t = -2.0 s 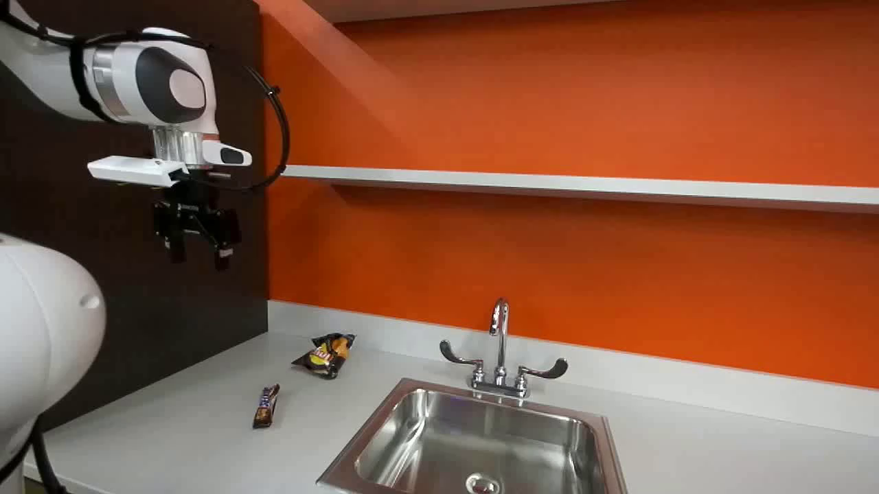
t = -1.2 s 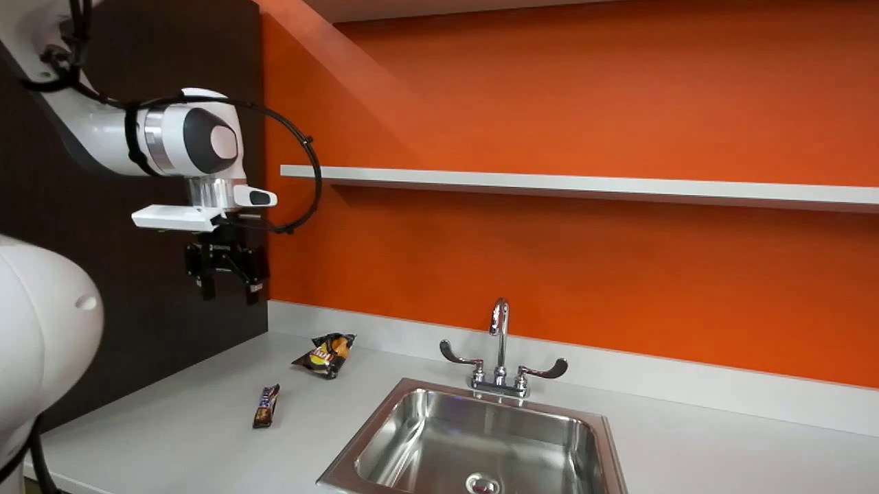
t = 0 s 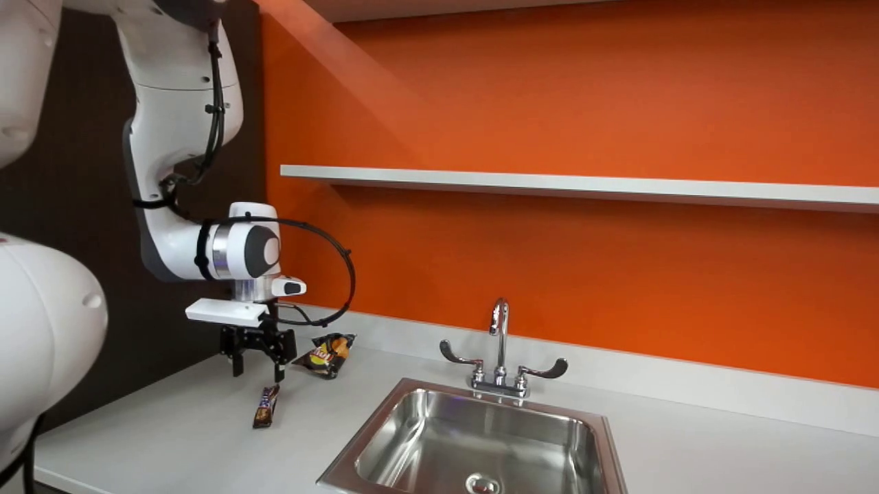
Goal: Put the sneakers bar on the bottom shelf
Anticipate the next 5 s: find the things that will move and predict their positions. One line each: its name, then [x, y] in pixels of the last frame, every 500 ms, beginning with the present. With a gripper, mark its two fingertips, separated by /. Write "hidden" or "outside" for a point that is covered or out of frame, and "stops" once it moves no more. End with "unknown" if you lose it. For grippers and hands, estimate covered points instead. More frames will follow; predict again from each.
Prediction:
gripper: [280, 379]/[240, 375] [280, 384]/[241, 381] [281, 384]/[239, 382] [282, 387]/[237, 389] [285, 386]/[239, 391] [286, 389]/[240, 393] [287, 394]/[241, 399] [287, 400]/[241, 405] [287, 401]/[241, 406] [280, 407]/[247, 411] [268, 413]/[259, 414]

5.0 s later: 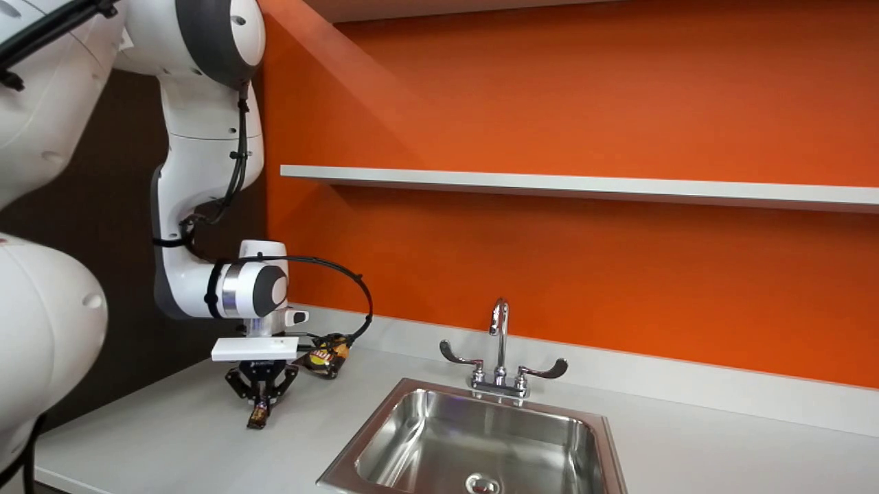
brown Snickers bar: [261, 408] [262, 403] [261, 375] [258, 322] [255, 269] [258, 218] [285, 177] [308, 152] [330, 152] [342, 155] [349, 160]
gripper: [268, 413]/[259, 414] [269, 408]/[261, 409] [268, 378]/[261, 378] [252, 340]/[245, 339] [242, 278]/[236, 278] [264, 225]/[258, 224] [291, 182]/[285, 182] [315, 152]/[310, 153] [339, 159]/[334, 160] [349, 160]/[344, 161] [356, 164]/[351, 165]

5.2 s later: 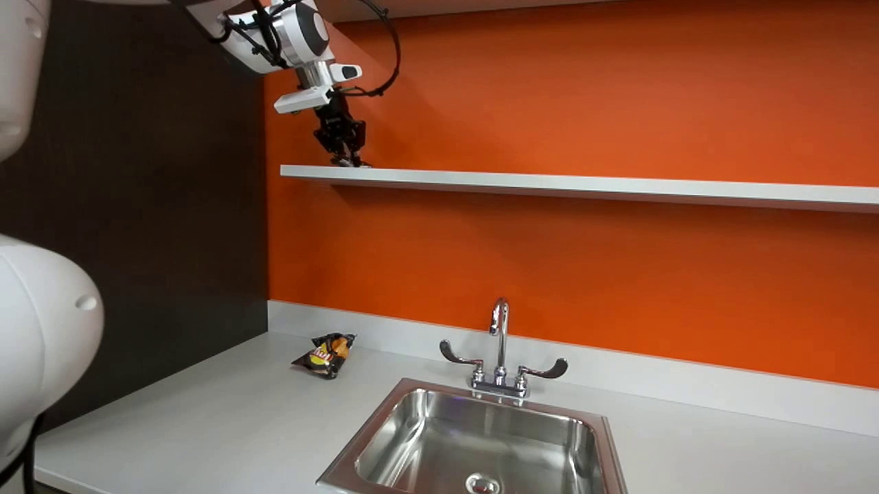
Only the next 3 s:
gripper: [360, 165]/[350, 167] [368, 155]/[341, 160] [351, 138]/[321, 143] [309, 142]/[277, 144] [284, 182]/[249, 182] [296, 228]/[261, 223] [326, 251]/[291, 244]

